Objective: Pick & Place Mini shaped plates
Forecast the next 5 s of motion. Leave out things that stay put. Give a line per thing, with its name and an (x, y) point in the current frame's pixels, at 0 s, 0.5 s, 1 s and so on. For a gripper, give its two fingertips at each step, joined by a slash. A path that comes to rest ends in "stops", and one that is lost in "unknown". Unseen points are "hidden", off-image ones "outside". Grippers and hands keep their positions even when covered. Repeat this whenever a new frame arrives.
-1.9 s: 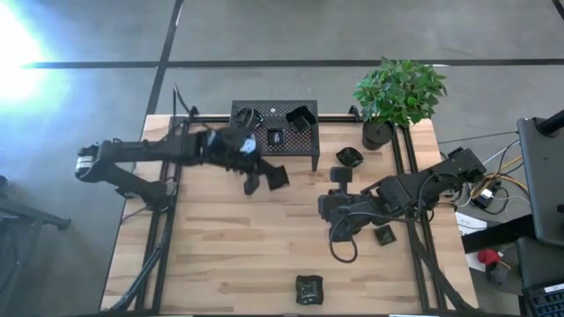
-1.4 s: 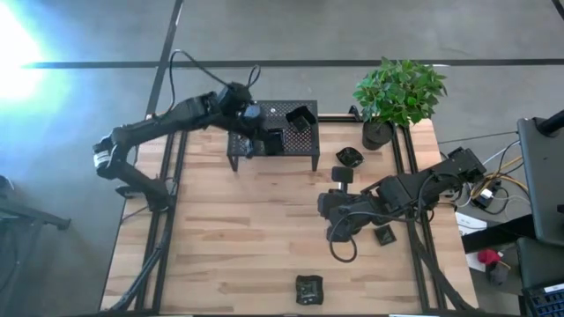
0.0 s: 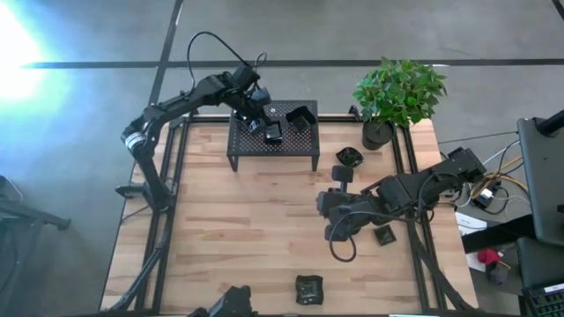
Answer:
robot's left gripper: (271, 124)/(271, 124) (271, 121)/(272, 123) (274, 117)/(275, 119) (275, 117)/(275, 120) (262, 117)/(263, 119) (259, 125)/(260, 128) (263, 124)/(264, 126) (270, 116)/(271, 119) (273, 120)/(274, 123) (278, 119)/(278, 122) (277, 124)/(278, 127)

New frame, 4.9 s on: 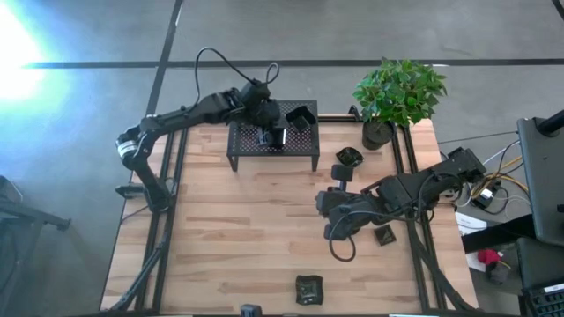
robot's left gripper: (277, 122)/(277, 125) (278, 135)/(278, 138) (269, 136)/(269, 139) (270, 129)/(270, 133) (265, 161)/(265, 164) (257, 198)/(256, 201) (254, 214)/(254, 217) stops
robot's right gripper: (317, 198)/(317, 198) (316, 197)/(316, 197) (316, 197)/(316, 197) (316, 194)/(316, 194) (326, 193)/(326, 193) (334, 213)/(335, 210) (352, 217)/(355, 213) (356, 217)/(359, 214) (356, 219)/(359, 215) (354, 221)/(357, 218) (350, 222)/(351, 222)

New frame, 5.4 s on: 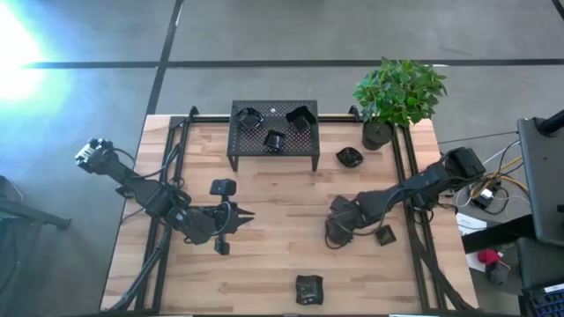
black leaf-shaped mini dish: (338, 224) (316, 221) (294, 218) (286, 215) (284, 214) stops
robot's left gripper: (254, 214)/(254, 217) (254, 214)/(254, 217) (254, 215)/(254, 219) (257, 217)/(256, 221) (263, 224)/(263, 227) (270, 217)/(269, 221) (276, 207)/(277, 213) (276, 203)/(277, 209) (277, 199)/(279, 205) stops
robot's right gripper: (344, 222)/(344, 222) (324, 214)/(324, 214) (300, 208)/(300, 208) (292, 204)/(292, 204) (291, 202)/(291, 202) stops

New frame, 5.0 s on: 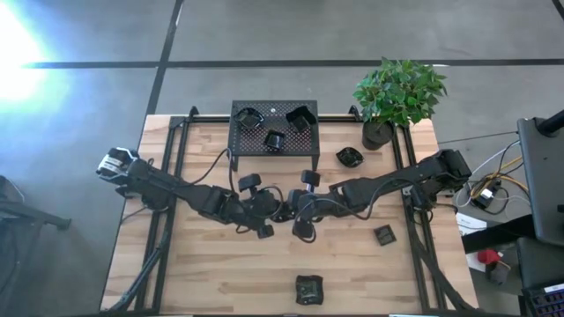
black leaf-shaped mini dish: (281, 212) (281, 212) (281, 213) (280, 203) (261, 151) (249, 121) (247, 114) (248, 115) stops
robot's left gripper: (278, 201)/(278, 201) (278, 202)/(278, 202) (278, 202)/(278, 202) (277, 197)/(277, 197) (258, 142)/(258, 142) (237, 108)/(237, 108) (239, 108)/(239, 108) (239, 108)/(239, 108) (242, 113)/(242, 113) stops
robot's right gripper: (287, 203)/(287, 203) (287, 203)/(287, 203) (286, 205)/(287, 201) (293, 202)/(294, 195) (302, 195)/(303, 189) stops

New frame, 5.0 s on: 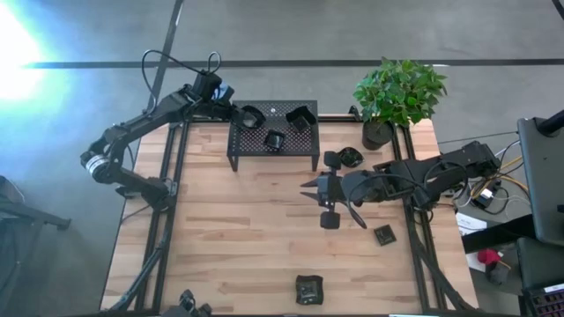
robot's left gripper: (243, 113)/(244, 114) (242, 107)/(245, 108) (243, 102)/(246, 104) (247, 132)/(248, 136) (253, 190)/(252, 195) (255, 214)/(255, 219) stops
robot's right gripper: (301, 192)/(301, 187) (301, 192)/(301, 188) (304, 193)/(304, 188) (318, 198)/(319, 194) (328, 226)/(328, 223) (334, 203)/(335, 200) (343, 176)/(345, 174) (351, 169)/(352, 167) (347, 167)/(348, 165) stops

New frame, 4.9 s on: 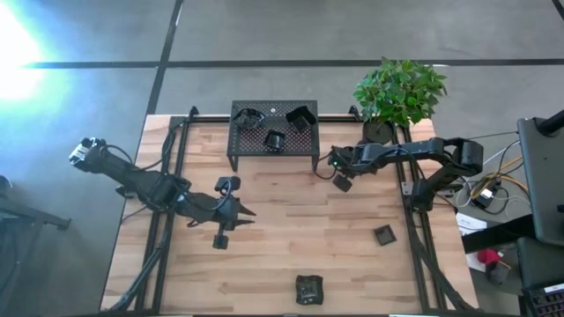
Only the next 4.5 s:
black leaf-shaped mini dish: (350, 157) (350, 157) (350, 156) (348, 165) (332, 183) (307, 204) (282, 225) stops
robot's right gripper: (346, 168)/(348, 166) (347, 169)/(349, 166) (347, 166)/(347, 165) (347, 172)/(347, 172) (334, 200)/(334, 200) (304, 228)/(304, 227) (287, 237)/(287, 237) stops

